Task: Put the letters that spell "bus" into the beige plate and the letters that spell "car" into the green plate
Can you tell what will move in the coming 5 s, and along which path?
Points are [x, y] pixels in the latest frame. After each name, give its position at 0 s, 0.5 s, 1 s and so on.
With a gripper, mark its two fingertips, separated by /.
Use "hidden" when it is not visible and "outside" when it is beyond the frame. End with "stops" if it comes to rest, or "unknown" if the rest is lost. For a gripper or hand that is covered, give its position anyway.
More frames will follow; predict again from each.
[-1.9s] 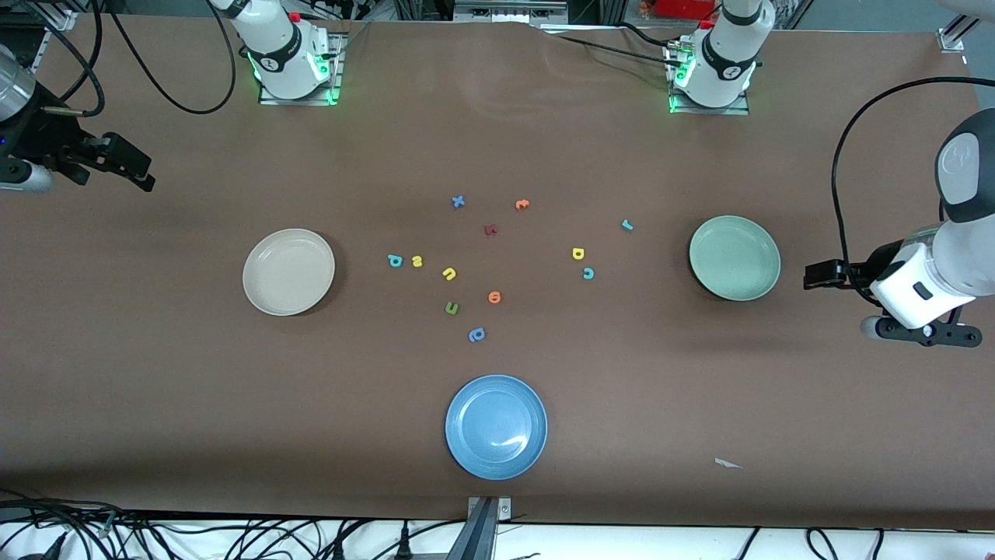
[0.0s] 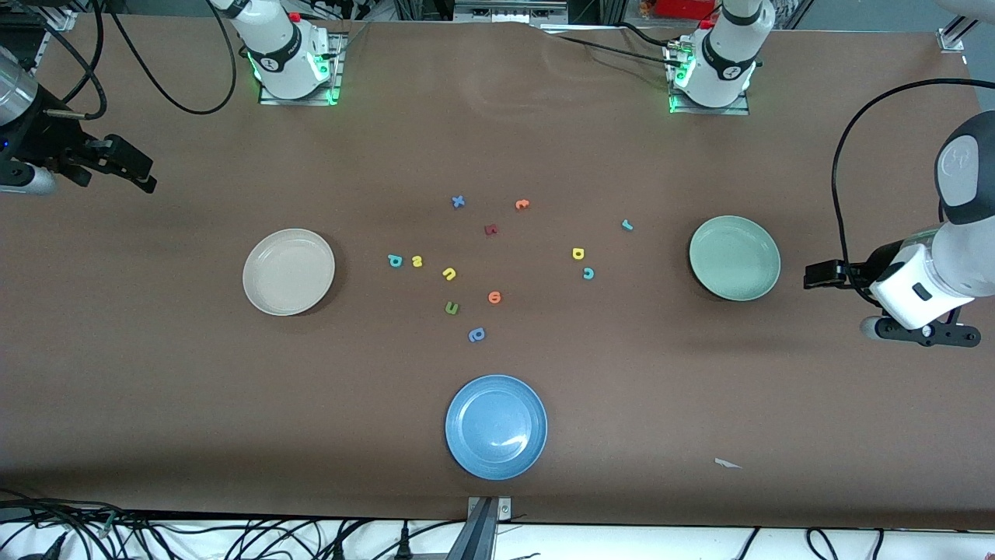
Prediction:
robot's left gripper: [807, 282]/[862, 288] [806, 282]/[862, 288] [805, 282]/[861, 288] [805, 282]/[861, 288] [806, 280]/[861, 286] [805, 278]/[860, 283] [806, 278]/[861, 283] [807, 275]/[862, 280] [827, 273]/[883, 276] [837, 275]/[893, 278] [842, 274]/[898, 276]
robot's right gripper: [92, 182]/[151, 188] [104, 181]/[165, 185] [104, 181]/[165, 185] [104, 181]/[165, 185] [104, 181]/[165, 185] [103, 181]/[164, 185] [104, 181]/[164, 185] [120, 177]/[181, 180] [198, 195]/[254, 192] [312, 233]/[360, 241] [357, 240]/[385, 257]

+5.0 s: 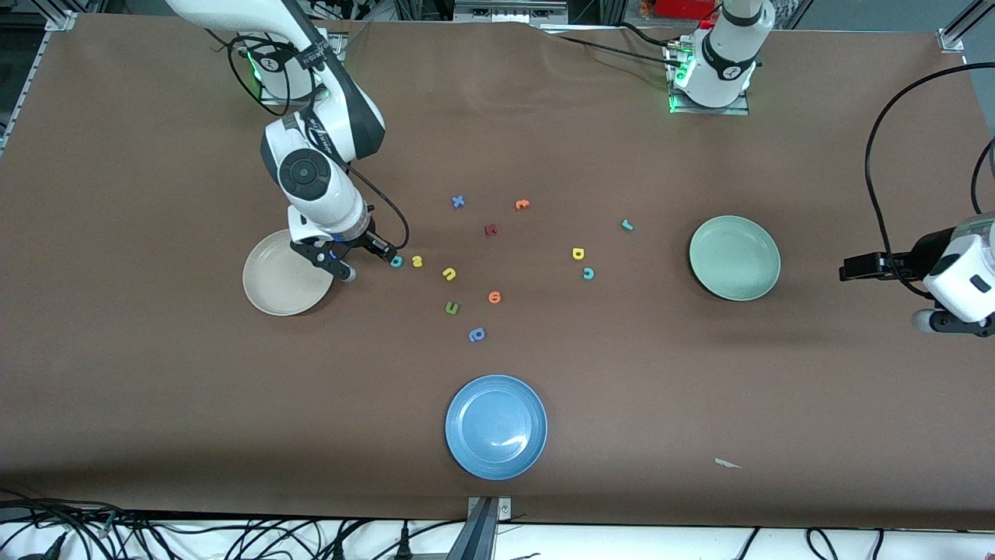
teal letter b: [395, 260] [395, 260] hidden hidden [375, 275] hidden hidden hidden hidden hidden hidden
robot's left gripper: [843, 274]/[899, 275] [876, 265]/[931, 262] [865, 264]/[920, 262] [804, 244]/[858, 247] [770, 243]/[824, 247] [726, 246]/[775, 249] [652, 257]/[695, 257] [631, 220]/[671, 221] [620, 217]/[653, 216] [611, 217]/[641, 215] [611, 223]/[640, 221]
robot's right gripper: [358, 240]/[385, 257] [382, 242]/[395, 264] [395, 244]/[405, 267] [388, 251]/[398, 272] [393, 256]/[398, 266] [391, 258]/[395, 265] [367, 259]/[381, 286] [362, 262]/[376, 288] [366, 266]/[378, 290] stops

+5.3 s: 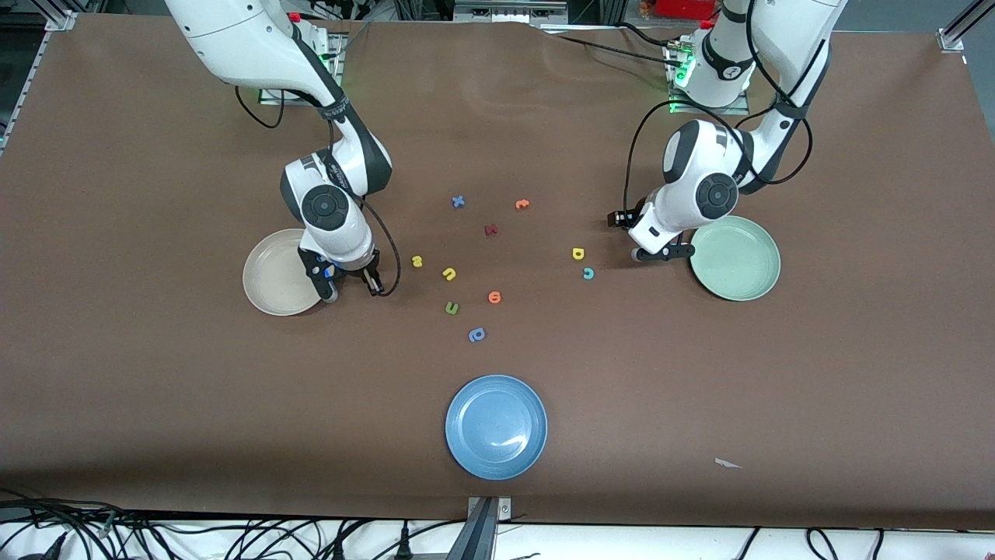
robot's left gripper: [612, 223]/[640, 221] [613, 222]/[638, 220] [613, 227]/[638, 224] [615, 228]/[639, 226] [617, 227]/[640, 226] [618, 227]/[641, 225] [615, 224]/[633, 222] [620, 224]/[628, 223] [625, 224]/[632, 224] [684, 231]/[692, 230] [765, 241]/[773, 240]
robot's right gripper: [369, 273]/[376, 287] [344, 275]/[353, 289] [302, 267]/[316, 284] [332, 251]/[358, 280] [389, 243]/[412, 275] [418, 247]/[428, 271] [413, 252]/[421, 273] [414, 254]/[420, 269] [415, 257]/[419, 267] [381, 268]/[386, 278] [302, 270]/[311, 279]

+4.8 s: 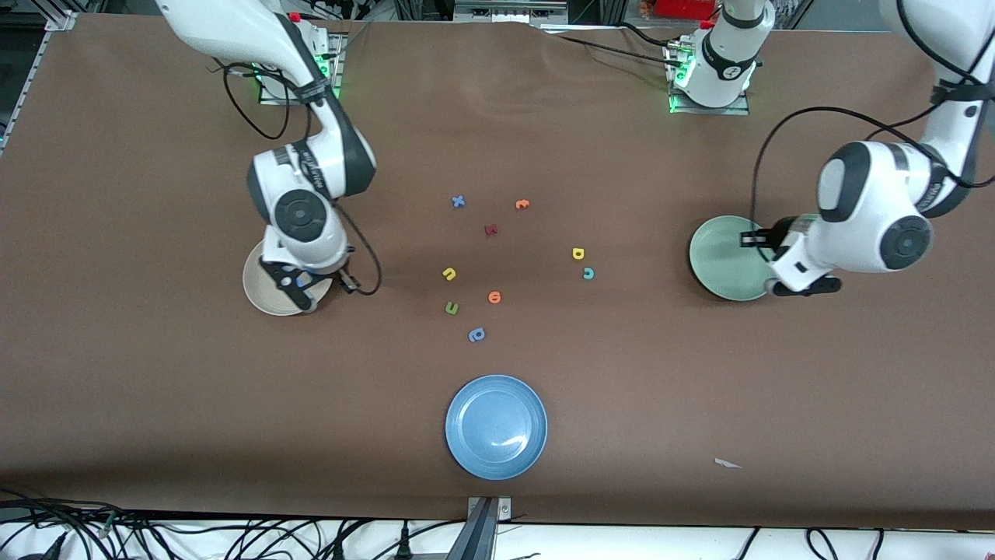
yellow letter s: [449, 274] [449, 274] [449, 274] [449, 274] hidden hidden hidden hidden hidden hidden [298, 286]
robot's left gripper: [747, 237]/[754, 236] [754, 251]/[762, 251] [745, 262]/[774, 261] [666, 258]/[706, 250] [582, 257]/[617, 245] [551, 252]/[583, 241] [561, 259]/[593, 249] [562, 254]/[585, 247] [568, 253]/[579, 250] [570, 258]/[581, 255] [626, 261]/[639, 258]
robot's right gripper: [328, 271]/[337, 280] [292, 258]/[309, 272] [332, 247]/[363, 270] [397, 249]/[425, 273] [433, 264]/[453, 280] [435, 269]/[454, 285] [440, 268]/[455, 282] [446, 272]/[453, 279] [401, 273]/[410, 279] [300, 275]/[312, 279] [280, 268]/[320, 278]

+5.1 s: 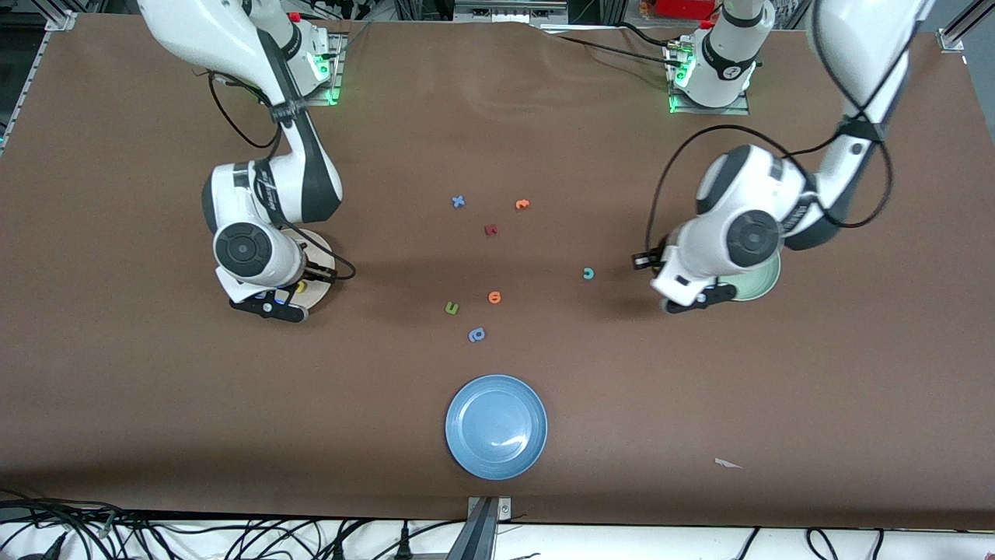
robot's left gripper: [645, 259]/[658, 256] [733, 243]/[745, 242] [733, 242]/[745, 241] [724, 249]/[754, 247] [670, 259]/[709, 248] [595, 276]/[629, 259] [577, 278]/[607, 262] [577, 277]/[601, 264] [576, 274]/[596, 264] [579, 275]/[593, 268] [582, 276]/[591, 270]
robot's right gripper: [278, 264]/[321, 275] [244, 239]/[298, 246] [179, 236]/[238, 242] [137, 236]/[196, 240] [95, 170]/[158, 175] [103, 182]/[163, 187] stops

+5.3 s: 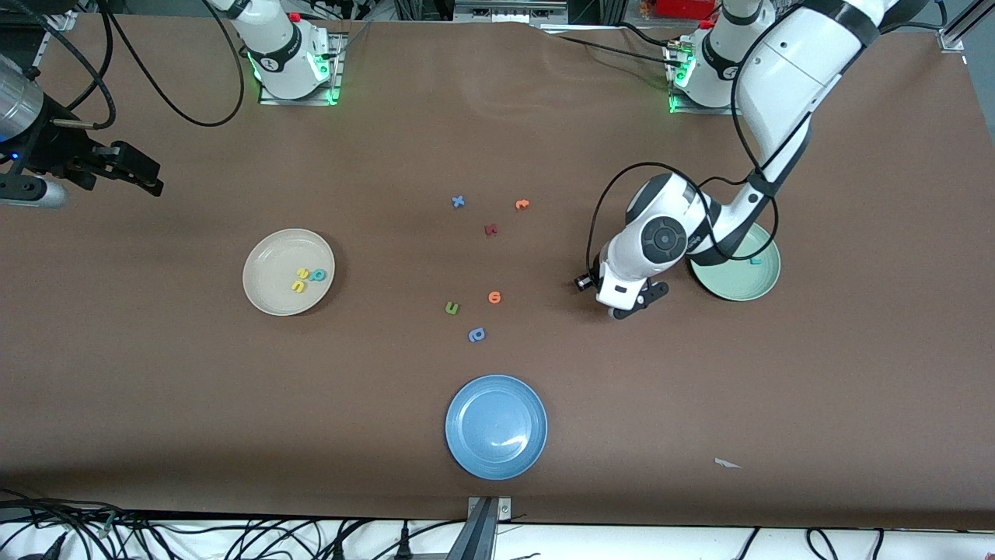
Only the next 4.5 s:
robot's left gripper: [586, 281]/[596, 275] [635, 281]/[646, 276] [719, 254]/[731, 251] [713, 259]/[726, 257] [722, 275]/[759, 266] [746, 279]/[787, 269] [826, 277]/[876, 265] [866, 274]/[922, 260] [904, 264]/[961, 255] [902, 261]/[961, 253]

